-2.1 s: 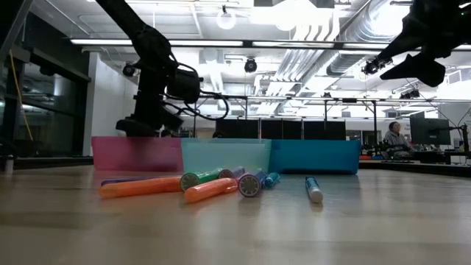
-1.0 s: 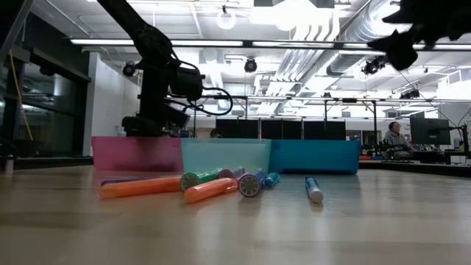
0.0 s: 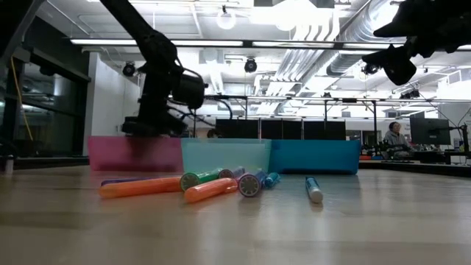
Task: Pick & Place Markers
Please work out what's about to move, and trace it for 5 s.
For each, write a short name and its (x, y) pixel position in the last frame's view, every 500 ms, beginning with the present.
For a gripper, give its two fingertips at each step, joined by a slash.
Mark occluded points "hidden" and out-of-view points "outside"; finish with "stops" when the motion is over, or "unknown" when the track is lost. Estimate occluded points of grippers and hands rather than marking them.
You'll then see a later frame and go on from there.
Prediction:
orange pen: (144, 187) (144, 187) (144, 187) (144, 187) (144, 187) (144, 187) (144, 187) (144, 187) (146, 187) (180, 188) (190, 187)
orange pen: (210, 190) (210, 190) (210, 190) (210, 190) (210, 190) (210, 190) (210, 190) (210, 190) (210, 190) (215, 190) (223, 191)
robot's left gripper: (146, 161)/(139, 165) (161, 133)/(156, 137) (182, 111)/(182, 112) (188, 100)/(195, 97) (170, 90)/(188, 83) (164, 103)/(186, 87) (116, 135)/(132, 125) (111, 173)/(121, 176) (131, 187)/(141, 191) (167, 188)/(183, 192) (141, 199)/(159, 206)
robot's right gripper: (374, 33)/(362, 56) (374, 33)/(362, 56) (366, 39)/(359, 61) stops

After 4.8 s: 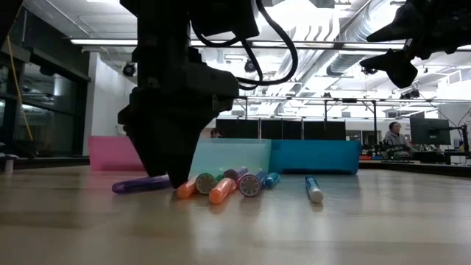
purple pen: (148, 184) (148, 184) (147, 184) (146, 183) (148, 184) (156, 176) (182, 148) (209, 120) (217, 110) (209, 127) hidden
orange pen: (222, 191) (223, 191) (223, 191) (224, 191) (230, 191) stops
robot's left gripper: (153, 198)/(171, 204) (133, 202)/(144, 207) (103, 206)/(111, 209) (107, 208)/(113, 210) (127, 209)/(129, 209) (144, 183)/(146, 183) (172, 149)/(174, 148) (212, 114)/(214, 113) (211, 112)/(212, 112) (203, 134)/(203, 134) (208, 142)/(206, 143)

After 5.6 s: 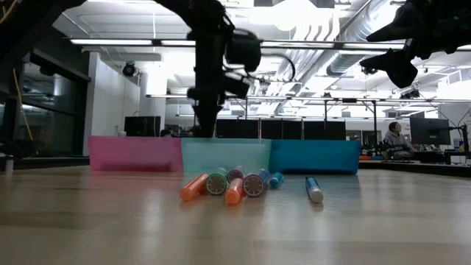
orange pen: (195, 187) (195, 187) (195, 187) (195, 187) (195, 187) (195, 187) (192, 187) (178, 187) (175, 188) (154, 187) (148, 186)
green marker: (217, 182) (217, 182) (217, 182) (217, 182) (217, 182) (217, 182) (215, 182) (205, 181) (206, 181) (199, 180) (200, 181)
robot's left gripper: (209, 138)/(208, 138) (223, 125)/(227, 121) (221, 122)/(246, 110) (209, 115)/(235, 105) (191, 124)/(226, 112) (187, 151)/(226, 144) (173, 154)/(215, 151) (168, 172)/(212, 172) (170, 170)/(213, 171) (176, 168)/(217, 169) (150, 143)/(186, 147)

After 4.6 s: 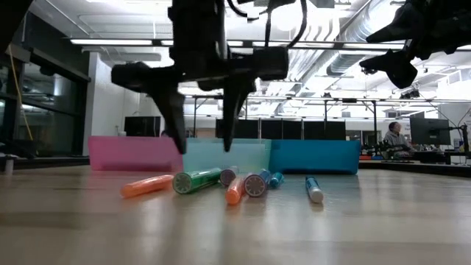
orange pen: (149, 186) (148, 186) (148, 186) (148, 186) (150, 186) (162, 186) (165, 186) (177, 173) (207, 125) (233, 77) (231, 93)
green marker: (197, 180) (201, 181) (205, 181) (212, 182) stops
robot's left gripper: (183, 154)/(222, 152) (143, 159)/(181, 164) (134, 175)/(176, 178) (132, 191)/(177, 195) (132, 202)/(171, 206) (138, 213)/(151, 215) (140, 218)/(146, 219) (160, 189)/(165, 189) (214, 119)/(218, 118) (227, 77)/(230, 77) (224, 93)/(225, 93)

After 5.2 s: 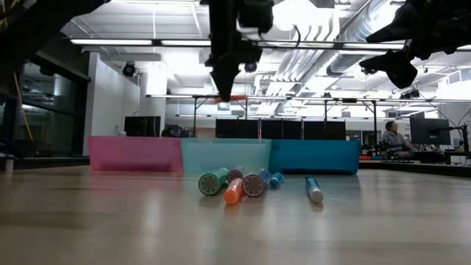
orange pen: (230, 99) (232, 124) hidden hidden hidden hidden hidden hidden hidden hidden hidden
robot's left gripper: (224, 101)/(224, 101) (227, 123)/(227, 124) (219, 147)/(218, 147) (213, 147)/(212, 149) (215, 122)/(220, 121) (208, 117)/(218, 115) (198, 112)/(213, 110) (216, 136)/(236, 133) (204, 154)/(226, 152) (194, 160)/(235, 157) (189, 160)/(229, 158)

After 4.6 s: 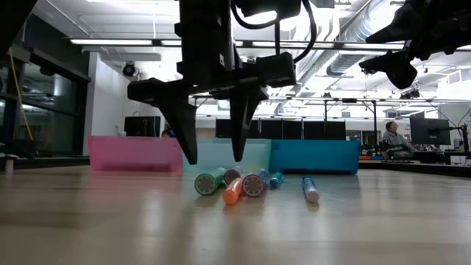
orange pen: (233, 191) (233, 191) (182, 194) (167, 194) (152, 193) (140, 192) stops
green marker: (210, 182) (210, 182) (210, 182) (207, 181) (204, 180) (201, 179) (202, 176) (203, 172) (199, 147) (191, 100) (191, 95)
purple marker: (256, 183) (256, 183) (285, 183) stops
mauve marker: (233, 176) (233, 176) (233, 177) (236, 177) (238, 176) (240, 176) (240, 176) (239, 176) (233, 176) (223, 176) (234, 176)
robot's left gripper: (194, 160)/(235, 157) (189, 160)/(229, 158) (184, 183)/(226, 184) (184, 184)/(218, 185) (191, 184)/(207, 185) (195, 184)/(207, 184) (195, 184)/(206, 184) (195, 184)/(205, 184) (193, 150)/(202, 150) (183, 106)/(191, 105) (183, 98)/(188, 99)

